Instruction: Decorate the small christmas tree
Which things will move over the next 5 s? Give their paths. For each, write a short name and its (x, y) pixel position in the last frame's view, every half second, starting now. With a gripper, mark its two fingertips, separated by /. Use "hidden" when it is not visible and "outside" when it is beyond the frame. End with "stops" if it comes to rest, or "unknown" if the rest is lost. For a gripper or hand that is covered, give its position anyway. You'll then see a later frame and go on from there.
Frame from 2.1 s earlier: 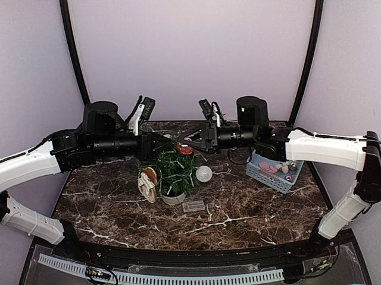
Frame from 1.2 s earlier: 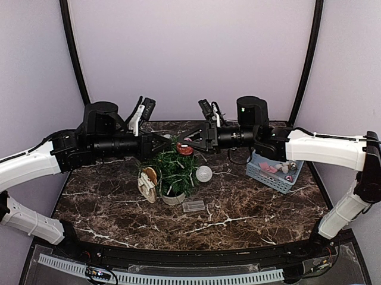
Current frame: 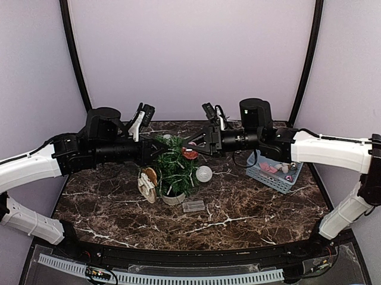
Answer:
shiny pink bauble: (190, 151) (188, 160) (187, 164) stops
robot's left gripper: (166, 147)/(166, 147) (164, 144)/(165, 145) (161, 141)/(166, 143) (147, 132)/(161, 137) (129, 101)/(147, 103) (95, 125)/(112, 123) (88, 129)/(106, 129) stops
robot's right gripper: (184, 144)/(189, 147) (189, 141)/(197, 146) (195, 135)/(204, 139) (198, 135)/(210, 138) (240, 112)/(261, 117) (271, 136)/(288, 142) (277, 154)/(291, 158) (282, 150)/(293, 153) (284, 153)/(296, 156) (275, 160)/(285, 163) (269, 151)/(281, 154)

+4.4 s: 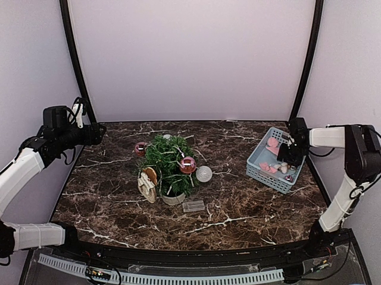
small gold bauble: (293, 166) (293, 166) (293, 166) (293, 166) (291, 165) (292, 157) (278, 133) (255, 115) (225, 126) (226, 165) (267, 154)
pink bow ornament: (268, 168) (265, 167) (262, 165) stops
white cotton ornament: (282, 167) (278, 165) (273, 163) stops
robot's left gripper: (88, 128)/(106, 129) (88, 128)/(106, 129) (88, 128)/(105, 128) (87, 128)/(105, 128) (87, 128)/(105, 129) (87, 128)/(105, 129) (97, 120)/(111, 123) (130, 110)/(139, 118) (173, 116)/(183, 126) (177, 114)/(188, 121) (161, 110)/(172, 114)
robot's right gripper: (279, 159)/(289, 163) (264, 156)/(274, 159) (286, 154)/(295, 155) (288, 161)/(298, 161) (285, 165)/(295, 165) (288, 156)/(296, 157) (282, 125)/(290, 128) (250, 111)/(256, 114) (210, 101)/(212, 105) (198, 98)/(199, 102) (236, 113)/(247, 116)

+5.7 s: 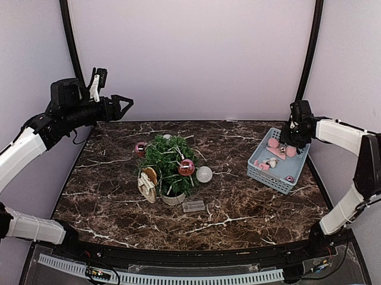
small gold bauble: (283, 150) (285, 149) (287, 150) (287, 150) (287, 150) (287, 150) (280, 142) (269, 131) (258, 120) (235, 111) (208, 110)
robot's left gripper: (118, 103)/(133, 102) (110, 113)/(125, 113) (110, 113)/(126, 114) (111, 114)/(126, 114) (112, 115)/(127, 116) (112, 116)/(127, 116) (112, 116)/(127, 116) (113, 116)/(127, 117) (131, 110)/(141, 117) (148, 108)/(154, 116) (147, 118)/(155, 122)
robot's right gripper: (282, 138)/(293, 142) (282, 146)/(291, 148) (279, 146)/(288, 148) (278, 148)/(287, 149) (279, 143)/(288, 144) (279, 149)/(288, 150) (279, 150)/(287, 151) (281, 139)/(289, 140) (262, 124)/(268, 125) (233, 104)/(235, 106) (202, 115)/(204, 116)

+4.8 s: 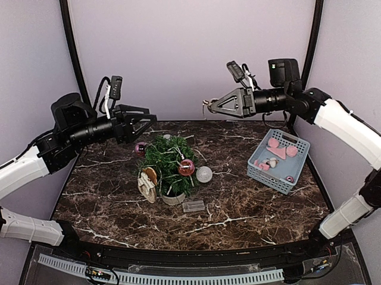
small gold bauble: (214, 106) (194, 119) (187, 108) (184, 103) (183, 103) (179, 104) (175, 105) (172, 109) (173, 114) (173, 116) (171, 123)
robot's left gripper: (148, 111)/(155, 117) (143, 125)/(153, 127) (133, 105)/(143, 98) (137, 105)/(144, 94) (145, 102)/(147, 88) (159, 107)/(159, 93) (165, 110)/(165, 95) (162, 108)/(163, 93) (161, 106)/(162, 98) (161, 106)/(162, 103) (160, 107)/(160, 107)
robot's right gripper: (212, 108)/(214, 109) (192, 124)/(194, 124) (184, 113)/(188, 111) (180, 106)/(186, 104) (177, 108)/(185, 105) (172, 109)/(181, 106) (169, 109)/(177, 106) (165, 116)/(174, 112) (167, 120)/(176, 116) (168, 119)/(176, 115) (170, 128)/(182, 121)

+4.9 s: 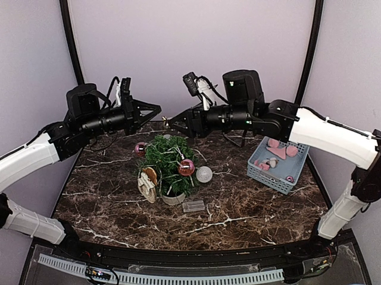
small gold bauble: (172, 123) (164, 121) (161, 123) (162, 128) (163, 129) (162, 135) (162, 138) (164, 135) (166, 138) (168, 144) (174, 155)
robot's left gripper: (160, 109)/(160, 109) (164, 107)/(164, 107) (165, 116)/(165, 116) (166, 117)/(166, 117) (166, 117)/(166, 117) (167, 118)/(166, 118) (167, 118)/(167, 118) (167, 117)/(167, 117) (163, 116)/(164, 115) (160, 127)/(161, 128) (168, 138)/(167, 141)
robot's right gripper: (169, 124)/(179, 119) (188, 117)/(196, 111) (176, 123)/(179, 119) (168, 126)/(170, 124) (166, 127)/(166, 125) (165, 126)/(165, 125) (165, 126)/(165, 126) (166, 125)/(166, 125) (170, 119)/(170, 119) (171, 118)/(171, 118) (174, 133)/(174, 133)

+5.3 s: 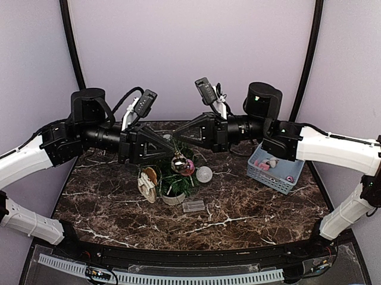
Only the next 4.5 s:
small gold bauble: (180, 163) (182, 151) (179, 158) (179, 156) (175, 155) (172, 154) (175, 154) (176, 155) (177, 158) (173, 175)
robot's left gripper: (173, 148)/(172, 152) (173, 145)/(173, 148) (171, 143)/(170, 148) (171, 139)/(170, 145) (173, 140)/(173, 145) (174, 141)/(174, 144) (175, 140)/(175, 140) (173, 139)/(173, 139) (172, 144)/(172, 145) (165, 165)/(165, 165)
robot's right gripper: (174, 135)/(174, 135) (175, 137)/(175, 137) (174, 134)/(174, 134) (175, 132)/(175, 132) (174, 131)/(174, 131) (174, 130)/(174, 129) (174, 130)/(174, 130) (181, 130)/(181, 130) (183, 138)/(183, 138) (178, 158)/(178, 158)

